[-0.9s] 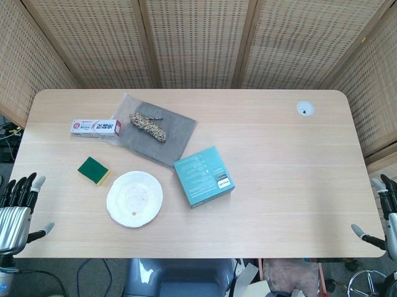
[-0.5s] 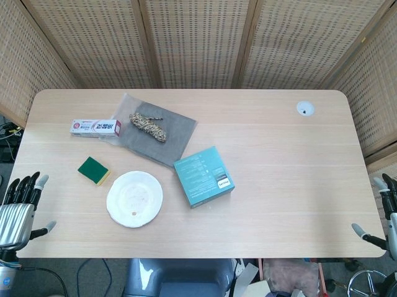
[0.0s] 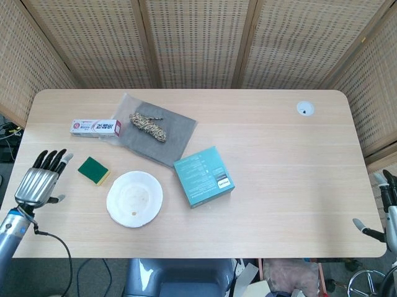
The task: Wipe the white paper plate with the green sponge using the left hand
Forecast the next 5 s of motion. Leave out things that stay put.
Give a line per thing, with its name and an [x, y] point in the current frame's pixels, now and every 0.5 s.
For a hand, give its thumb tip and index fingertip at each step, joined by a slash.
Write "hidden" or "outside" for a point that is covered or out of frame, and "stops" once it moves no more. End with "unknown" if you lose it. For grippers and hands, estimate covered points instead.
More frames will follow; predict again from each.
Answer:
green and yellow sponge: [94, 171] [94, 171] [96, 171] [107, 176] [120, 196] [129, 213] [137, 215] [137, 214] [140, 203] [139, 209] [140, 203]
left robot hand: [64, 197]/[72, 155] [82, 182]/[97, 150] [89, 181]/[104, 155] [101, 185]/[115, 163] [114, 206]/[128, 185] [122, 223]/[136, 201] [131, 224]/[144, 201] [131, 223]/[143, 200] [133, 213]/[145, 190] [133, 218]/[145, 196] [135, 213]/[146, 190]

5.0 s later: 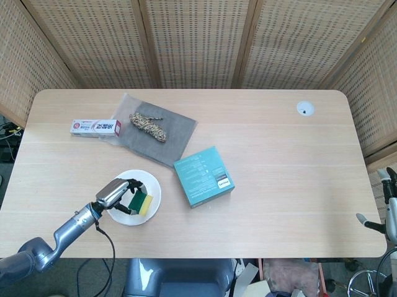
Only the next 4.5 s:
green and yellow sponge: [140, 203] [140, 207] [139, 203] [141, 201] [145, 206] [146, 209] [141, 199] [117, 173] [81, 168] [89, 165]
left robot hand: [135, 213]/[146, 190] [135, 217]/[146, 194] [134, 213]/[144, 190] [137, 211]/[147, 188] [140, 216]/[151, 194] [141, 219]/[152, 197] [136, 209]/[147, 187] [114, 184]/[123, 161] [78, 178]/[86, 155] [87, 180]/[94, 142]

